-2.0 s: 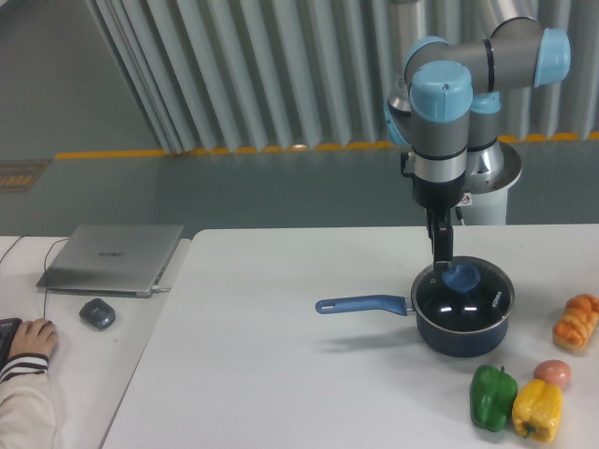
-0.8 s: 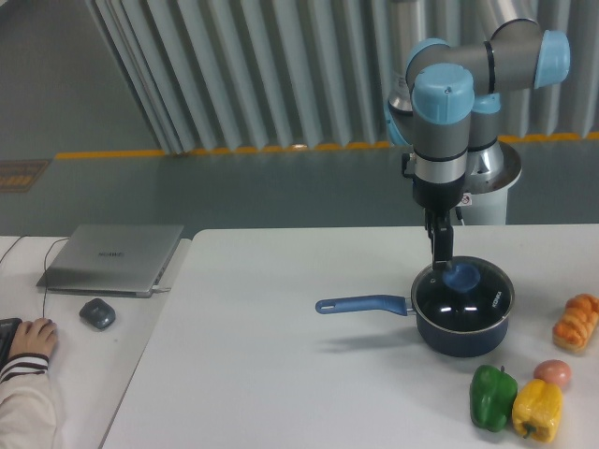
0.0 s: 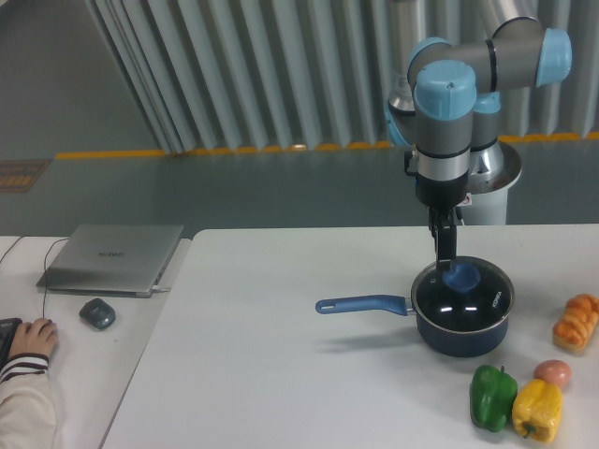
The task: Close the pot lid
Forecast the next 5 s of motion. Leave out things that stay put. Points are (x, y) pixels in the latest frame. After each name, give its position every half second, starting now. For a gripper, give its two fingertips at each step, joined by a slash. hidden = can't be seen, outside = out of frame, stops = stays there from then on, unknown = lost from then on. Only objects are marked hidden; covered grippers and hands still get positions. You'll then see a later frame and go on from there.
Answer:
gripper: (445, 264)/(438, 229) (444, 265)/(437, 231) (444, 265)/(437, 230) (446, 265)/(438, 230) (457, 263)/(457, 228) (452, 286)/(454, 248) (456, 277)/(430, 245) (471, 276)/(440, 244) (481, 287)/(451, 256) (480, 293)/(452, 260) (478, 296)/(450, 264)

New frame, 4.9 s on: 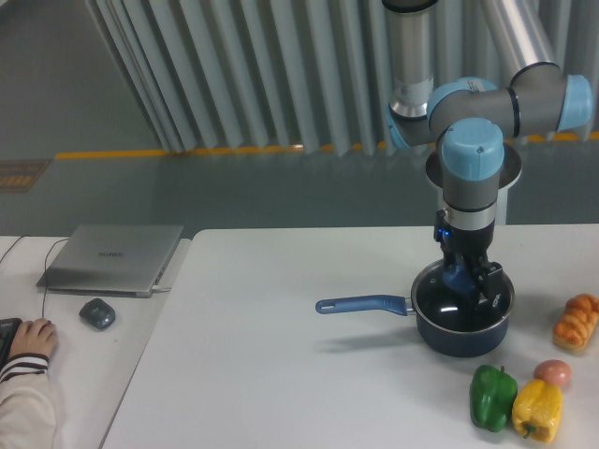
glass lid with blue knob: (462, 294) (462, 295) (463, 298) (463, 295) (467, 284) (469, 282) (468, 283) (463, 288) (457, 293) stops
gripper: (479, 296)/(450, 264) (475, 295)/(452, 269) (468, 293)/(453, 275) (468, 289)/(453, 271) (473, 279)/(458, 260) (479, 275)/(467, 255) (470, 281)/(458, 261) (465, 288)/(453, 268) (460, 289)/(448, 269) (460, 289)/(449, 269) (464, 290)/(453, 269)

